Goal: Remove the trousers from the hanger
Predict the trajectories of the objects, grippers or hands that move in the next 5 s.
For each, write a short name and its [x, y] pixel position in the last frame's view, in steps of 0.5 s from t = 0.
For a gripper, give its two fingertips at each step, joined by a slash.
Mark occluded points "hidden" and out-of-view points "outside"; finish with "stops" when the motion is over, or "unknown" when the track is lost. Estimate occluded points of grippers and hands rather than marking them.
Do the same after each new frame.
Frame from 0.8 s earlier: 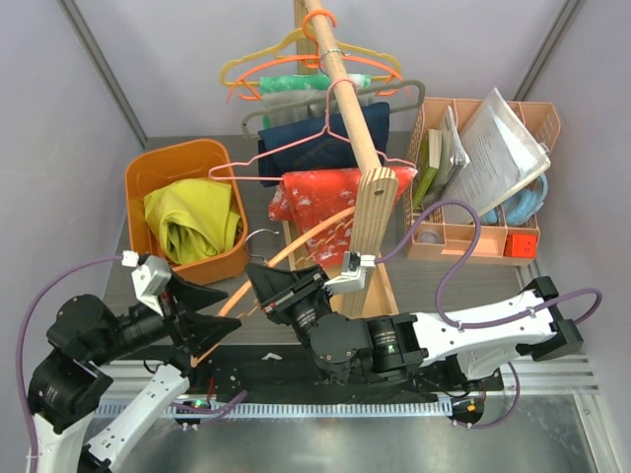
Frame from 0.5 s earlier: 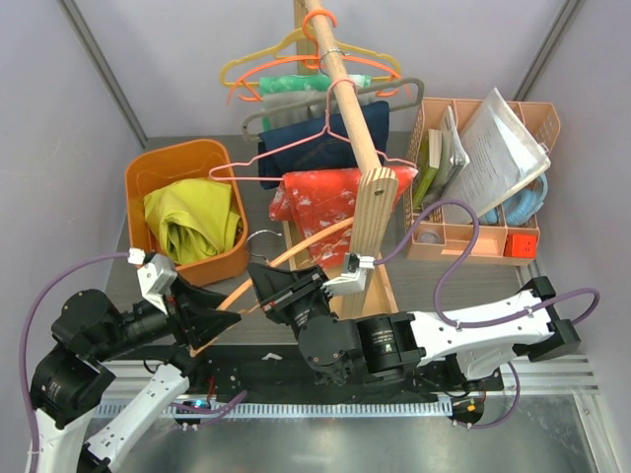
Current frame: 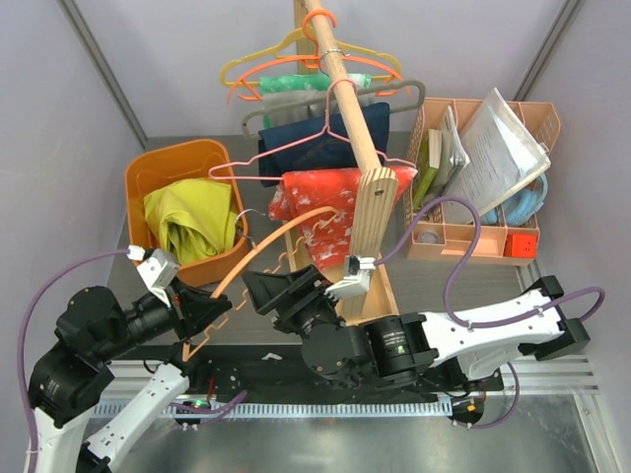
light orange hanger with wavy bar: [255, 273] [255, 275] [273, 269] [287, 244] [292, 234] [297, 222] [313, 194] [337, 185] [354, 181] [344, 185] [346, 186]
robot's left gripper: [229, 298]/[231, 301] [230, 300]/[232, 302] [243, 293]/[244, 296] [258, 259]/[259, 262] [260, 251]/[261, 254] [260, 244]/[261, 248] [268, 219]/[269, 222] [292, 203]/[293, 206] [283, 213]/[294, 246] [240, 228]/[265, 259] [192, 252]/[220, 262]
robot's right gripper: [248, 273]/[267, 284] [247, 338]/[281, 319] [320, 366]/[342, 329] [381, 309]/[381, 309] [410, 258]/[410, 258] [452, 251]/[452, 251] [427, 226]/[428, 227] [427, 221]/[430, 223] [435, 228]/[440, 231] [421, 244]/[435, 252] [417, 251]/[439, 266]

